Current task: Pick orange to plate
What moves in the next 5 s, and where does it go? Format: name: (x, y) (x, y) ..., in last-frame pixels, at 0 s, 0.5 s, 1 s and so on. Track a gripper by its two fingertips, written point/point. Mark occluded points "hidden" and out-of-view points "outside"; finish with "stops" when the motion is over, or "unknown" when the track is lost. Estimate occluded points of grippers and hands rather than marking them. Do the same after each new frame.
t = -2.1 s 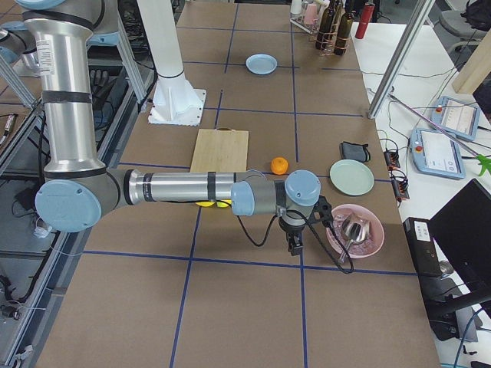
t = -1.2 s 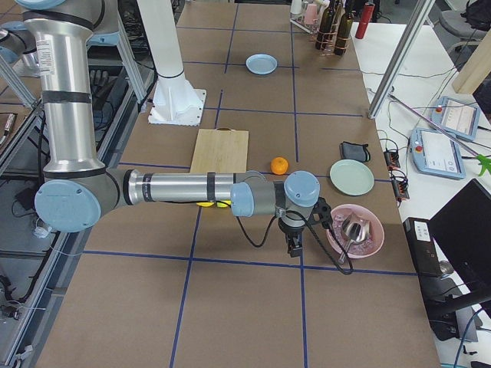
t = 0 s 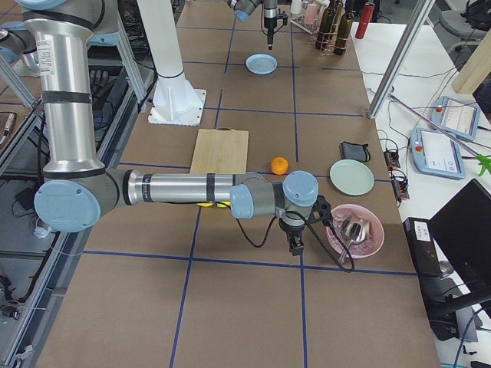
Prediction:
light blue plate: (262, 64) (262, 64) (262, 64) (266, 67) (269, 79) (271, 100) (270, 108) stops
left gripper: (270, 50)/(270, 47) (265, 58)/(265, 55) (264, 59)/(264, 57) (267, 60)/(267, 58) (268, 69)/(268, 68) (267, 90)/(267, 89) (266, 98)/(266, 97) (267, 98)/(267, 95) (270, 95)/(270, 91) (274, 92)/(273, 88) (276, 89)/(275, 85)
right gripper: (297, 255)/(297, 246) (298, 254)/(298, 244) (297, 253)/(297, 243) (297, 251)/(297, 242) (297, 250)/(297, 240) (297, 247)/(297, 238) (298, 244)/(298, 235) (295, 224)/(295, 215) (288, 203)/(288, 193) (280, 185)/(280, 174) (275, 171)/(275, 160)

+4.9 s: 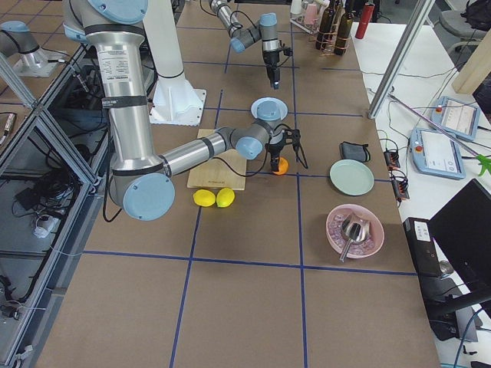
orange fruit: (279, 166) (279, 166) (279, 166) (279, 165) (280, 165) (279, 155) (277, 124) (272, 111) (268, 107) stops
left gripper: (276, 89)/(275, 85) (276, 89)/(275, 85) (276, 89)/(275, 85) (276, 88)/(275, 84) (276, 86)/(275, 83) (275, 79)/(275, 75) (275, 58)/(275, 55) (276, 49)/(276, 46) (277, 44)/(277, 41) stops
right gripper: (275, 171)/(275, 159) (275, 172)/(275, 160) (276, 173)/(276, 161) (276, 173)/(276, 161) (277, 172)/(277, 160) (277, 162)/(277, 151) (274, 130)/(274, 120) (268, 118)/(270, 108) (265, 113)/(267, 103) stops

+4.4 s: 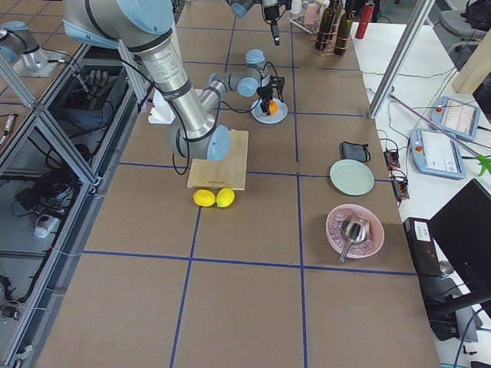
right gripper: (267, 114)/(269, 103) (267, 115)/(268, 103) (266, 115)/(268, 103) (267, 115)/(268, 104) (268, 115)/(269, 104) (275, 126)/(275, 116) (297, 166)/(297, 157) (304, 194)/(304, 185) (307, 219)/(307, 209) (304, 219)/(304, 210) (300, 220)/(302, 212)

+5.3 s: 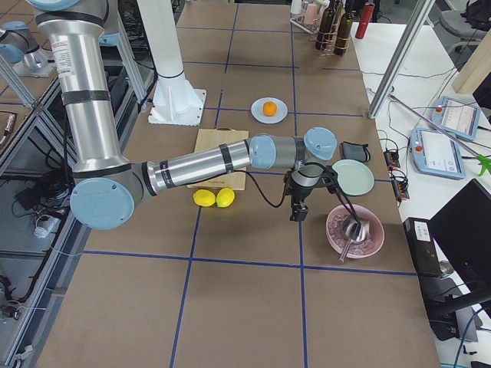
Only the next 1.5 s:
right gripper: (298, 221)/(300, 212) (291, 230)/(293, 221) (284, 239)/(286, 230) (279, 245)/(281, 235)

